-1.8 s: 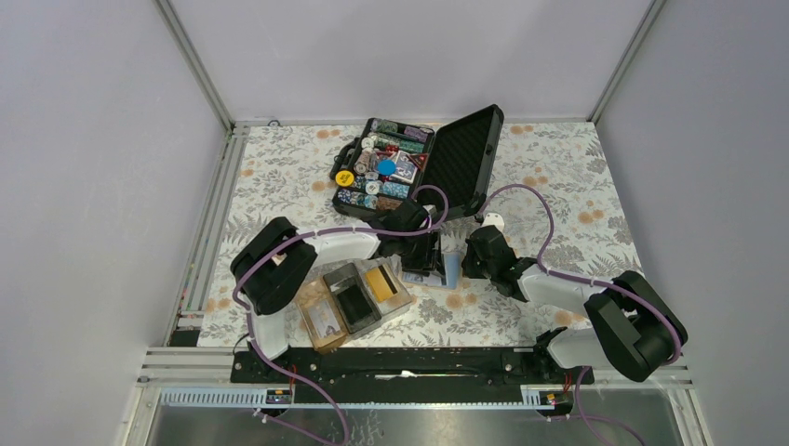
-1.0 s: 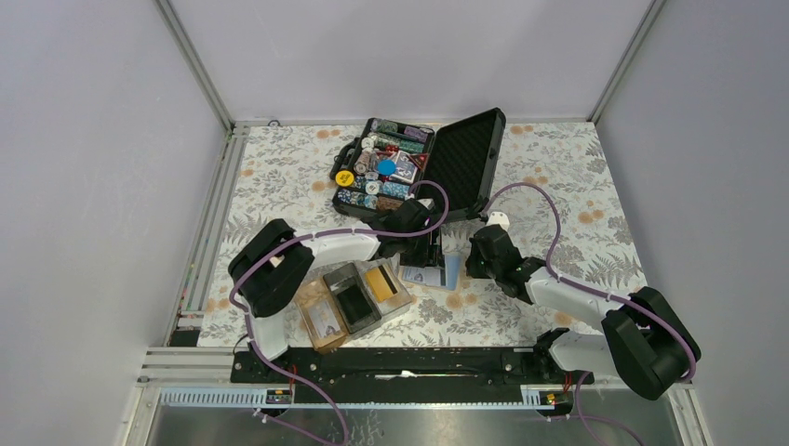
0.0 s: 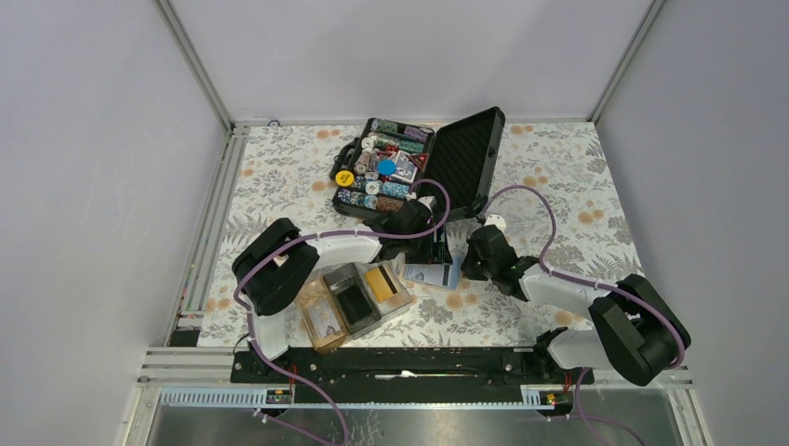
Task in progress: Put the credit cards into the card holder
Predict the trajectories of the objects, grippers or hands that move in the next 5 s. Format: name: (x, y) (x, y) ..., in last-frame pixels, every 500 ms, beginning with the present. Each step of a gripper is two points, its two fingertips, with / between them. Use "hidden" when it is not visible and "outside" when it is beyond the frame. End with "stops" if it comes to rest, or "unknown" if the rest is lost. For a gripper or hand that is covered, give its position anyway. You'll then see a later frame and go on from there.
beige card holder: (432, 271) (432, 271) (432, 271) (432, 271) (432, 272) (433, 274) (433, 274) (441, 272) (459, 267) (457, 269) (453, 271)
pale credit card with dark stripe: (430, 274) (432, 274) (432, 275) (433, 275) (436, 277) (439, 276) (440, 274) (449, 271) (466, 266) hidden hidden
robot's left gripper: (432, 261)/(451, 261) (437, 264)/(456, 263) (430, 266)/(451, 265) (431, 269)/(454, 268) (437, 272)/(459, 270) (435, 268)/(460, 268) (422, 259)/(448, 259) (400, 250)/(426, 249) (371, 232)/(398, 230) stops
robot's right gripper: (463, 266)/(463, 266) (460, 265)/(460, 265) (459, 265)/(459, 265) (459, 265)/(459, 265) (461, 265)/(461, 265) (473, 256)/(486, 258) (475, 269)/(485, 271) (482, 272)/(482, 272) (494, 248)/(494, 248) (448, 256)/(448, 256) (420, 268)/(434, 269)

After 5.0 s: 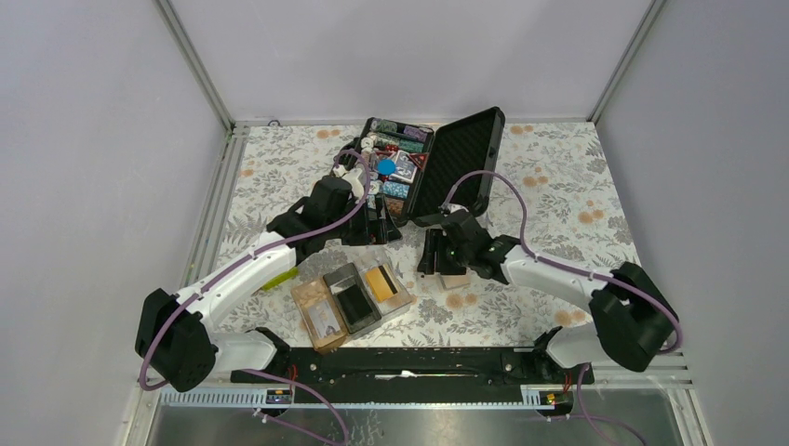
beige card holder: (452, 271) (450, 272) (451, 272) (451, 271) (450, 269) (451, 269) (461, 253) (441, 256) (432, 255) (419, 250) (410, 244)
robot's left gripper: (374, 237)/(400, 235) (402, 240)/(429, 241) (420, 257)/(448, 257) (422, 266)/(447, 265) (429, 271)/(438, 271) (426, 269)/(441, 270) (428, 231)/(454, 230) (431, 239)/(457, 234) (423, 244)/(443, 239) (422, 247)/(432, 244) (401, 235)/(404, 234)
robot's right gripper: (419, 268)/(436, 268) (453, 246)/(476, 249) (461, 267)/(479, 271) (455, 268)/(468, 272) (448, 269)/(460, 274) (454, 272)/(454, 272) (469, 258)/(469, 258) (445, 255)/(445, 255) (436, 256)/(436, 256) (426, 262)/(432, 258) (418, 252)/(447, 237)

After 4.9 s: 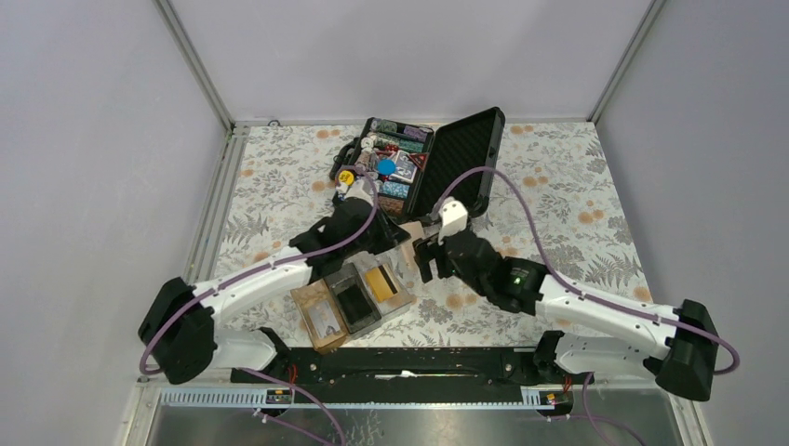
robot's left gripper: (405, 236)/(408, 235) (387, 229)/(389, 229) (391, 227)/(392, 228) (396, 229)/(398, 232) (410, 241)/(412, 243) (407, 246)/(408, 247) stops
robot's right gripper: (416, 256)/(444, 241) (420, 250)/(440, 238) (411, 262)/(417, 251) (410, 253)/(410, 252) (410, 253)/(410, 252) (422, 249)/(437, 237) (437, 240)/(446, 235) (437, 236)/(441, 233) (438, 237)/(438, 237) (429, 240)/(429, 240) (415, 243)/(415, 243)

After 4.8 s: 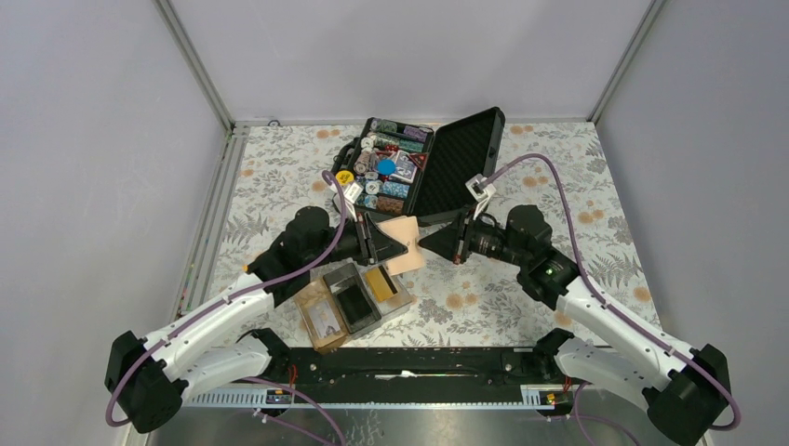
beige card holder: (401, 245) (399, 247) (399, 247) (399, 248) (399, 250) (399, 250) (399, 251) (398, 252) (397, 255) (395, 260) (390, 266)
robot's left gripper: (404, 247)/(407, 247) (403, 249)/(407, 249) (404, 249)/(407, 249) (401, 251)/(404, 251) (402, 253)/(405, 253) (402, 254)/(406, 254) (403, 253)/(406, 253) (402, 254)/(406, 254) (400, 257)/(403, 257) (397, 262)/(400, 262) (392, 266)/(396, 266)
robot's right gripper: (419, 241)/(419, 241) (413, 242)/(413, 242) (412, 240)/(412, 240) (406, 240)/(406, 240) (408, 244)/(408, 244) (411, 244)/(411, 244) (411, 245)/(411, 245) (409, 247)/(409, 247) (406, 251)/(406, 251) (402, 256)/(402, 256) (397, 261)/(397, 261)

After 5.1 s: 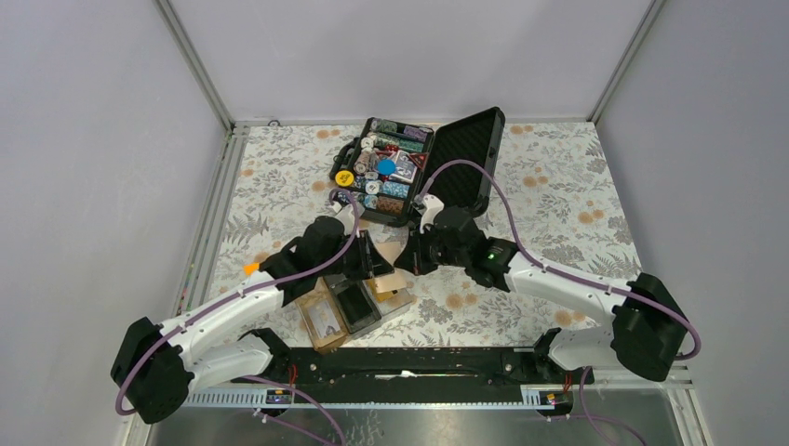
beige card holder: (388, 267) (382, 271) (380, 272) (379, 272) (382, 266) (402, 253) (447, 270) (458, 283) (457, 282) (447, 279) (443, 275)
robot's left gripper: (390, 269)/(394, 269) (385, 273)/(389, 272) (383, 277)/(387, 276) (382, 276)/(386, 275) (378, 278)/(382, 277) (404, 250)/(410, 250) (404, 235)/(426, 242) (379, 234)/(403, 238) (395, 245)/(419, 249) stops
robot's right gripper: (394, 264)/(394, 264) (388, 267)/(388, 267) (384, 271)/(384, 271) (382, 270)/(382, 270) (379, 272)/(379, 272) (411, 245)/(411, 245) (460, 261)/(460, 261) (466, 269)/(466, 269) (468, 265)/(488, 266) (461, 290)/(466, 291) (457, 285)/(457, 285)

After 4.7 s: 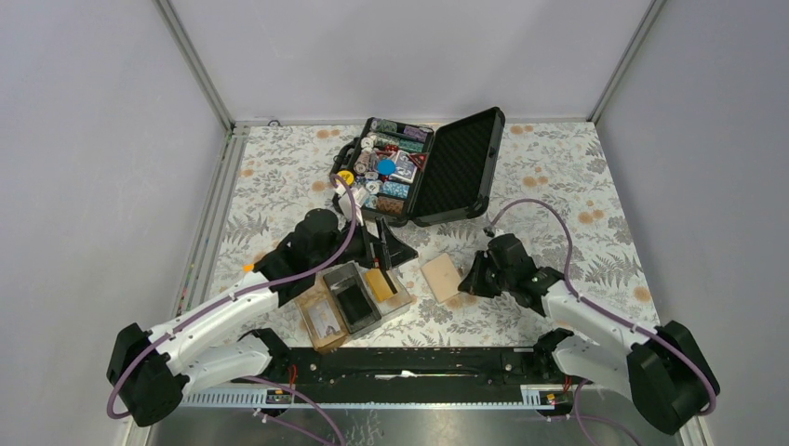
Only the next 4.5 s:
beige card holder: (443, 277) (441, 269) (437, 259) (438, 257) (453, 271) (461, 270) (462, 270) (459, 270) (455, 268) (454, 261)
robot's left gripper: (394, 248)/(417, 252) (401, 241)/(420, 243) (411, 250)/(425, 248) (414, 264)/(430, 255) (414, 269)/(436, 261) (434, 268)/(453, 262) (437, 272)/(450, 268) (446, 273)/(457, 270) (445, 273)/(449, 272) (444, 265)/(445, 265)
robot's right gripper: (460, 287)/(460, 287) (454, 268)/(454, 268) (446, 249)/(446, 249) (444, 253)/(444, 253) (458, 284)/(458, 284) (475, 287)/(478, 288) (470, 276)/(490, 286) (467, 275)/(475, 279) (463, 276)/(467, 278) (456, 271)/(479, 278)

